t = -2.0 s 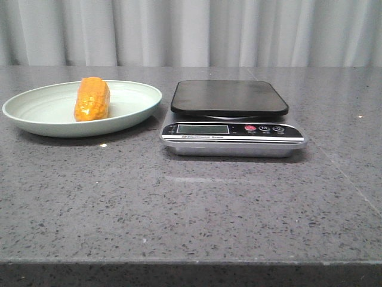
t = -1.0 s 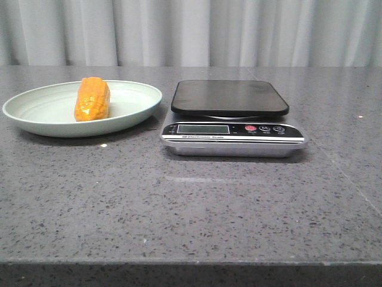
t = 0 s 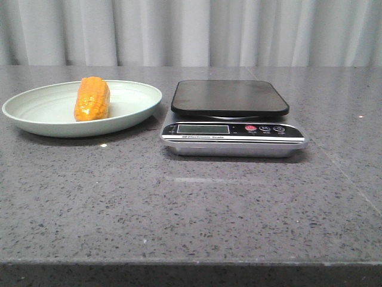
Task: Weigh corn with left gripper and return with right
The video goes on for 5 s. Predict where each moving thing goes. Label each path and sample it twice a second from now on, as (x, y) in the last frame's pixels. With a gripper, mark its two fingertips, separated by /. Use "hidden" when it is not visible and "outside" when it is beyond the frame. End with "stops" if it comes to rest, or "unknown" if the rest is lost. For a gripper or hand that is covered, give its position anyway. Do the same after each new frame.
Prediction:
orange corn cob: (93, 99) (93, 99) (93, 99) (91, 98) (87, 95) (145, 71) (218, 69) (238, 79) (237, 78) (237, 78) (240, 79)
left gripper: outside outside (0, 8)/(15, 9) (47, 65)/(97, 66) (63, 87)/(106, 91) (131, 78)/(169, 79) (201, 80)/(242, 79) (213, 90)/(263, 89) outside outside outside

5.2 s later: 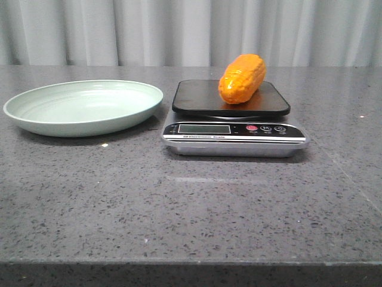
orange corn cob: (242, 79) (242, 79) (242, 79) (242, 79) (242, 79) (242, 79) (241, 78) (241, 78) (209, 79) (160, 87) (111, 95)
right gripper: outside outside outside outside outside outside outside (218, 88)/(260, 96) (195, 79)/(236, 88) (163, 67)/(208, 77) (131, 54)/(180, 66)

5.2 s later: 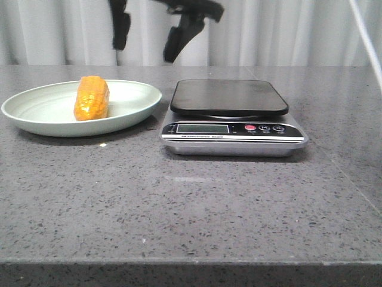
right gripper: (119, 49)/(169, 61) (179, 9)/(194, 17) (221, 27)/(238, 35) outside outside outside outside outside outside outside outside

